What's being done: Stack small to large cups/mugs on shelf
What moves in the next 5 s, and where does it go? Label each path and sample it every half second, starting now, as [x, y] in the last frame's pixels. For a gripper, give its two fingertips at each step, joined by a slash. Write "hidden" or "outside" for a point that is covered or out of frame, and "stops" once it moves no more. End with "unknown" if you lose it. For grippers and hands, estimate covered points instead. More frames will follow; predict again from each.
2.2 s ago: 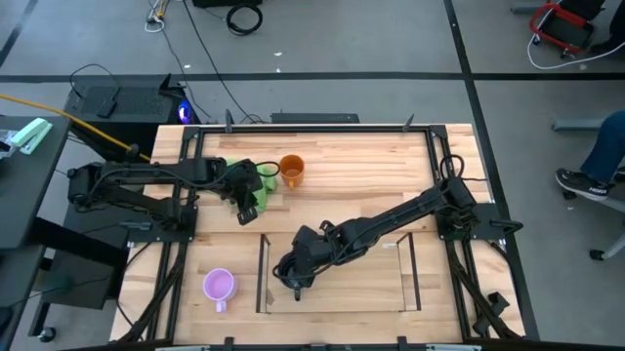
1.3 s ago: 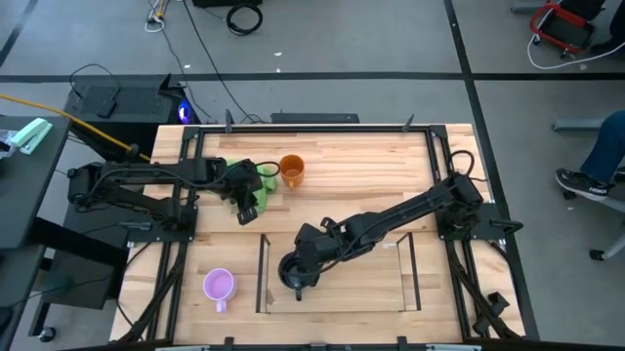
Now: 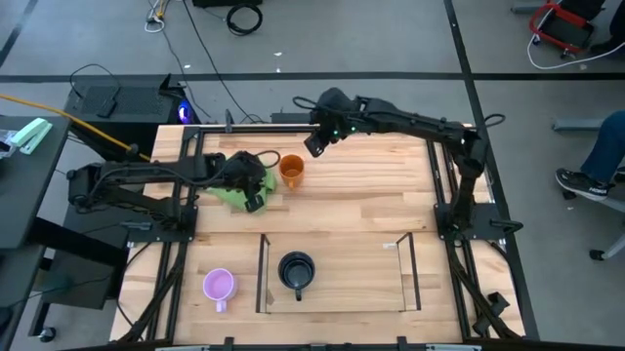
robot's left gripper: [263, 181]/[265, 185] [268, 169]/[270, 173] [273, 177]/[275, 181] [277, 177]/[279, 181] [282, 181]/[284, 185] [286, 183]/[288, 187] [289, 182]/[291, 186] [288, 184]/[290, 188] [294, 189]/[296, 192] [298, 187]/[301, 191] [300, 187]/[301, 189]
robot's right gripper: [308, 144]/[312, 140] [319, 157]/[323, 153] [333, 175]/[336, 170] [344, 177]/[346, 173] stops

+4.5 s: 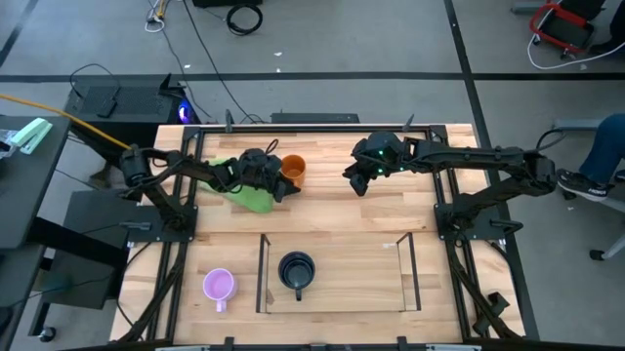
robot's right gripper: [343, 176]/[345, 172] [342, 177]/[345, 173] [342, 180]/[344, 175] [333, 178]/[335, 174] [315, 176]/[317, 173] [311, 178]/[312, 177] [306, 184]/[306, 184] [305, 182]/[305, 182] [302, 185]/[302, 185] stops

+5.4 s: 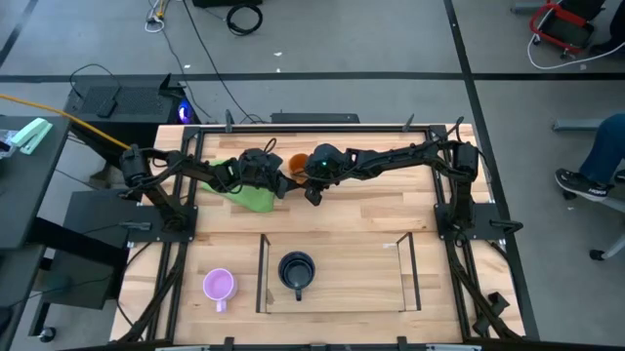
orange mug: [300, 168] [300, 163] [301, 161] [312, 160] [322, 159] [335, 161] [349, 179] [354, 204] [355, 219] [363, 230] [366, 229]
robot's left gripper: [300, 184]/[301, 186] [301, 182]/[302, 182] [304, 179]/[304, 179] [307, 174]/[307, 175] [316, 178]/[316, 178] [331, 184]/[331, 184] [345, 201]/[345, 201] [346, 229]/[346, 230] [344, 242]/[344, 243] [353, 256]/[353, 257] [354, 252]/[354, 253]
robot's right gripper: [301, 188]/[301, 188] [300, 189]/[300, 189] [302, 191]/[302, 191] [314, 187]/[314, 187] [331, 186]/[331, 186] [352, 180]/[352, 180] [374, 172]/[374, 172] [386, 166]/[386, 166] [384, 174]/[384, 174] [387, 185]/[387, 184] [389, 197]/[391, 191]

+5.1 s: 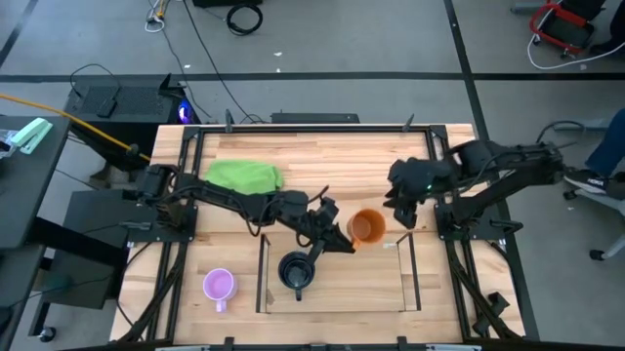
orange mug: [366, 227] [365, 221] [364, 217] [364, 217] [363, 218] [362, 218] [362, 219] [363, 219] [365, 220] [370, 230] [369, 247]
robot's left gripper: [355, 249]/[354, 250] [355, 240]/[355, 241] [355, 239]/[355, 240] [355, 240]/[355, 240] [354, 240]/[354, 241] [354, 241]/[354, 241] [354, 241]/[354, 242] [354, 240]/[353, 244] [355, 234]/[354, 238] [350, 216]/[349, 219] [331, 183]/[331, 185]
robot's right gripper: [385, 206]/[387, 198] [381, 209]/[383, 200] [373, 212]/[376, 203] [371, 210]/[373, 201] [370, 208]/[372, 200] [366, 205]/[367, 203] [366, 204]/[366, 203] [367, 205]/[367, 204] [369, 205]/[369, 204] [374, 212]/[374, 211] [373, 233]/[373, 232]

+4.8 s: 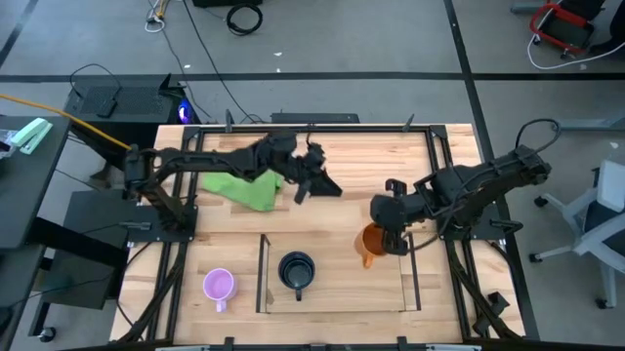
orange mug: [372, 242] [363, 254] [356, 259] [349, 264] [343, 268] [341, 270] stops
robot's left gripper: [341, 193]/[340, 195] [320, 183]/[320, 185] [301, 191]/[302, 193] [283, 188]/[283, 189] stops
robot's right gripper: [376, 225]/[376, 224] [365, 238]/[365, 237] [353, 249]/[353, 248] [340, 244]/[339, 243] [339, 255]/[339, 254] [339, 257]/[339, 256] [338, 260]/[337, 259] [337, 258]/[337, 257] stops

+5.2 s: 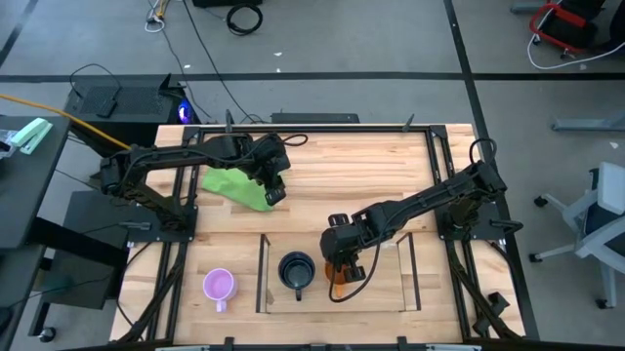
robot's left gripper: [284, 186]/[284, 187] [284, 186]/[284, 187] [284, 186]/[284, 187] [284, 186]/[284, 187] [286, 188]/[287, 189] [287, 192]/[287, 193] [285, 193]/[285, 195] [254, 175]/[255, 177] [241, 181]/[242, 182] [257, 211]/[258, 212] [269, 232]/[269, 233]
robot's right gripper: [334, 260]/[333, 256] [336, 259]/[335, 255] [336, 258]/[336, 254] [344, 246]/[343, 241] [380, 202]/[380, 198] [379, 224]/[379, 219] [378, 219]/[378, 215] [378, 214]/[378, 210] stops

